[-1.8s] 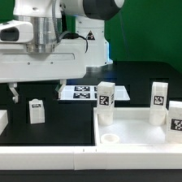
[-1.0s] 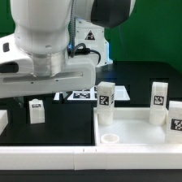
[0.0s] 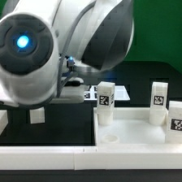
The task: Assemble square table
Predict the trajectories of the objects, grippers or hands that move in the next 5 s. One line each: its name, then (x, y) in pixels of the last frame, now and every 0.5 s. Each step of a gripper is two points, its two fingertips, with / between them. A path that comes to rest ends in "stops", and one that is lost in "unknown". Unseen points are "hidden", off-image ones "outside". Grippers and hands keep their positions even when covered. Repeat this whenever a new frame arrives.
white table leg: (37, 111) (37, 111) (37, 111) (37, 109) (37, 98) (31, 87) (35, 82) (39, 76) (72, 77) (83, 83) (105, 96)
gripper: (20, 101)/(50, 101) (23, 103)/(52, 105) (23, 106)/(51, 108) (30, 106)/(42, 107) (29, 84)/(42, 85) (24, 84)/(38, 85) (33, 70)/(49, 71) (35, 71)/(52, 73) (68, 72)/(86, 73) (65, 74)/(82, 76) (91, 91)/(109, 91)

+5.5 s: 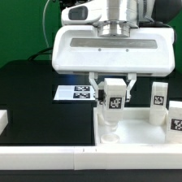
white table leg: (114, 104) (114, 112) (112, 117) (109, 118) (107, 119) (105, 119) (105, 119) (107, 119) (109, 119) stops
gripper: (100, 98)/(117, 99) (102, 107)/(119, 107) (101, 113)/(118, 114) (99, 114)/(115, 115) (88, 114)/(125, 116) (83, 107)/(123, 106) (91, 112)/(131, 109) (95, 116)/(120, 115) (99, 115)/(116, 116) (99, 114)/(111, 118) (103, 113)/(108, 118)

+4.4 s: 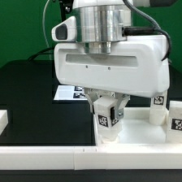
white table leg: (107, 120) (108, 120) (110, 120) (108, 119) (108, 119) (113, 119) (112, 119) stops
gripper: (99, 114)/(113, 117) (102, 113)/(108, 118) (107, 112)/(109, 117) (99, 106)/(123, 115) (92, 106)/(128, 111) (102, 108)/(128, 111) (104, 109)/(118, 112) (108, 109)/(111, 113) (105, 107)/(112, 116) (103, 108)/(131, 117) (95, 107)/(134, 111)

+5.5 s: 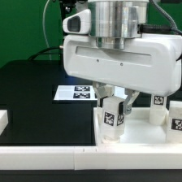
gripper: (106, 108)/(121, 111) (107, 109)/(113, 114) (106, 107)/(115, 116) (104, 105)/(117, 118) (107, 109)/(129, 120) (97, 110)/(131, 117) (97, 111)/(130, 114) (104, 112)/(120, 115) (102, 113)/(110, 119) (105, 112)/(106, 118) (106, 107)/(130, 119)

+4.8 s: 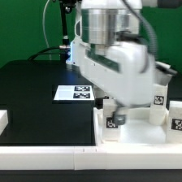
gripper: (102, 109)/(114, 120) (104, 108)/(133, 118) (100, 111)/(132, 116) (105, 112)/(120, 116) (108, 112)/(113, 118) (113, 112)/(114, 118) (100, 104)/(124, 114) (95, 107)/(132, 113) (102, 108)/(123, 112) (108, 108)/(117, 114) (116, 109)/(113, 115)

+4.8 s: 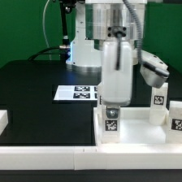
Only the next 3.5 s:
gripper: (111, 108)/(113, 115) (117, 109)/(111, 114) (111, 106)/(122, 119) (102, 106)/(129, 119) (107, 108)/(124, 117) (116, 110)/(122, 117) (122, 112)/(117, 118) (125, 106)/(116, 116)

